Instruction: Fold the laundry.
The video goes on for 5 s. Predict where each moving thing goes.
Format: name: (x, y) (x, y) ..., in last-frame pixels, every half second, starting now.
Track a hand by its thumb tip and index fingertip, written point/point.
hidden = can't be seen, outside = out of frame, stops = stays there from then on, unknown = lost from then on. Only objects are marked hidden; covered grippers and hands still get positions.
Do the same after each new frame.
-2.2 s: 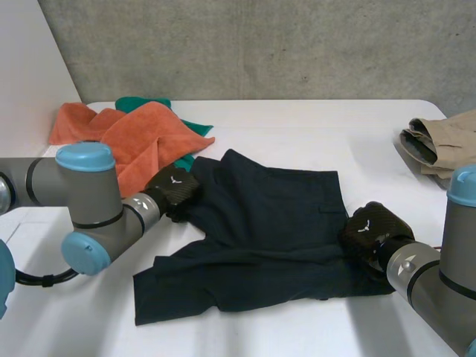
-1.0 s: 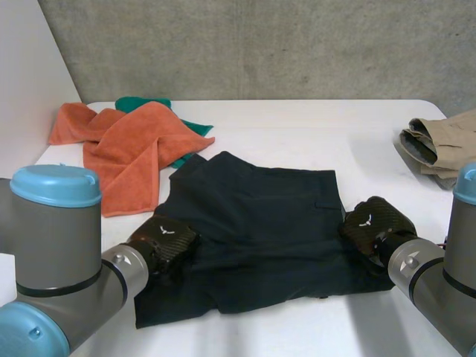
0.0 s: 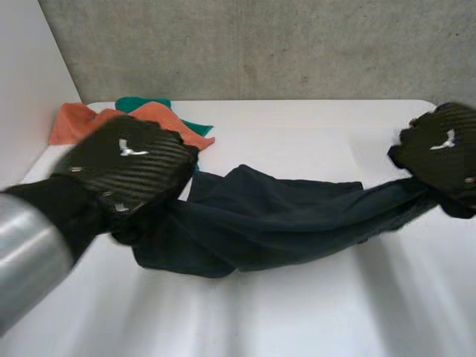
dark navy shorts: (275, 220) (274, 205) (274, 214) (294, 222) (289, 223) (287, 224) (287, 224) (285, 225) (279, 230) (273, 236) (268, 240)
left robot hand: (160, 223)/(190, 182) (192, 152)/(207, 129) (184, 161)/(200, 91) (187, 199)/(198, 127) (194, 191)/(205, 115) (215, 185)/(226, 106) (219, 203)/(232, 126) (215, 211)/(229, 135) (224, 211)/(238, 135) (233, 212)/(247, 135) (240, 211)/(254, 134)
right robot hand: (424, 190)/(394, 158) (346, 163)/(331, 144) (373, 201)/(344, 149) (394, 227)/(385, 199) (277, 253)/(260, 223) (295, 207)/(267, 133) (306, 198)/(285, 143) (297, 187)/(281, 157) (299, 194)/(281, 151) (302, 201)/(281, 146) (306, 207)/(281, 143)

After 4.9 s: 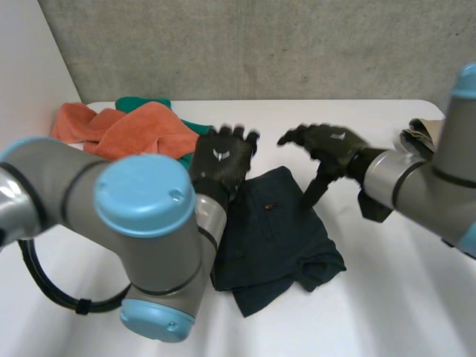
dark navy shorts: (268, 240) (268, 240) (268, 240) (267, 240) (262, 232) (263, 205) (263, 187) (336, 115) (449, 74) (457, 128) (456, 132)
left robot hand: (241, 212)/(254, 135) (236, 206)/(254, 130) (237, 201)/(262, 125) (252, 203)/(297, 117) (252, 205)/(296, 120) (247, 205)/(291, 119) (243, 205)/(288, 122) (239, 199)/(284, 113) (237, 193)/(281, 103) (239, 199)/(282, 112) (238, 206)/(280, 120)
right robot hand: (304, 206)/(280, 142) (312, 210)/(284, 146) (314, 227)/(283, 163) (301, 283)/(267, 215) (296, 266)/(262, 205) (296, 229)/(272, 186) (295, 205)/(276, 171) (368, 127)/(347, 91) outside outside outside

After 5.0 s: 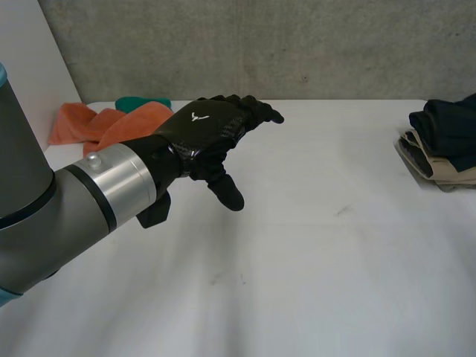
orange towel: (129, 151) (129, 151) (129, 151) (129, 151) (131, 150) (134, 148) (211, 191) (238, 207) (237, 206) (238, 207) (257, 219)
left robot hand: (238, 206)/(280, 120) (239, 196)/(282, 108) (193, 191)/(224, 130) (148, 186)/(165, 152) (133, 178)/(145, 155) (138, 167)/(150, 145) (271, 193)/(288, 134) (177, 192)/(194, 133) (140, 192)/(155, 143) (151, 183)/(163, 164) (184, 202)/(202, 149)
right robot hand: outside outside outside (342, 225)/(311, 161) (344, 226)/(314, 162) (347, 227)/(318, 165) (380, 203)/(360, 139) (352, 233)/(328, 166) (323, 252)/(302, 209) (333, 256)/(309, 222) (358, 272)/(324, 237)

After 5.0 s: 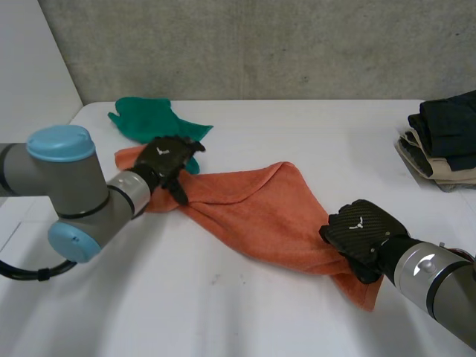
orange towel: (257, 219) (260, 225) (259, 219) (260, 213) (268, 207) (275, 201) (286, 201) (283, 199) (285, 199) (280, 115) (266, 131)
left robot hand: (184, 202)/(202, 149) (183, 187)/(194, 169) (182, 136)/(195, 112) (182, 104)/(198, 76) (191, 150)/(204, 123) (199, 196)/(211, 170) (193, 181)/(207, 155) (179, 213)/(193, 189) (164, 186)/(179, 163) (147, 114)/(160, 86) (148, 156)/(160, 128)
right robot hand: (358, 272)/(324, 237) (364, 290)/(331, 255) (321, 252)/(297, 201) (293, 223)/(275, 160) (322, 232)/(301, 169) (350, 241)/(327, 177) (385, 251)/(364, 193) (392, 208)/(380, 184) (394, 183)/(377, 160) (389, 111)/(373, 82) (370, 156)/(355, 124)

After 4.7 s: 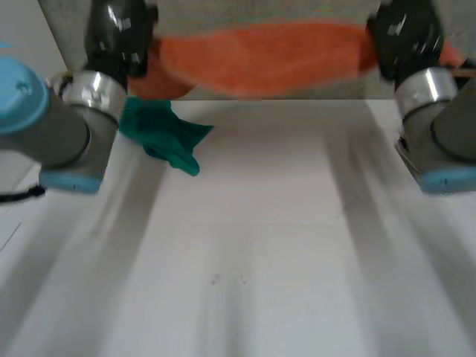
orange towel: (275, 60) (260, 178) (260, 179) (264, 193) (279, 230) (284, 217) (292, 210) (308, 211) (326, 213) (264, 202) (245, 217)
left robot hand: (139, 72)/(152, 41) (153, 211)/(165, 186) (140, 218)/(150, 174) (137, 230)/(147, 208) (135, 260)/(151, 236) (160, 191)/(173, 165) (165, 173)/(178, 136) (156, 200)/(172, 149) (147, 225)/(166, 161) (121, 197)/(132, 126) (149, 186)/(161, 113)
right robot hand: (385, 71)/(371, 36) (360, 213)/(344, 183) (379, 215)/(364, 184) (391, 231)/(373, 201) (418, 256)/(396, 231) (400, 196)/(384, 171) (396, 164)/(381, 130) outside outside (238, 182)/(212, 156) (248, 196)/(217, 131)

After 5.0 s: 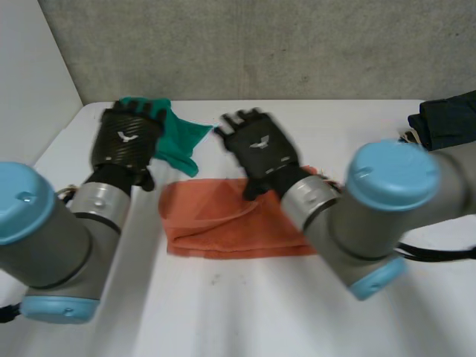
orange towel: (245, 217) (245, 216) (244, 216) (247, 220) (249, 224) (250, 225) (250, 225) (249, 225) (242, 214) (257, 185) (371, 114)
left robot hand: (149, 186)/(161, 113) (216, 231)/(237, 172) (175, 216)/(184, 154) (204, 210)/(214, 142) (233, 204)/(243, 130) (240, 209)/(263, 132) (239, 214)/(278, 133) (238, 219)/(285, 137) (234, 218)/(282, 137) (230, 212)/(276, 132) (225, 207)/(269, 125)
right robot hand: (248, 196)/(217, 131) (315, 263)/(292, 206) (324, 243)/(306, 209) (307, 231)/(291, 181) (290, 218)/(276, 152) (280, 238)/(262, 170) (271, 265)/(247, 197) (269, 274)/(243, 210) (261, 251)/(238, 204) (250, 222)/(231, 193) outside

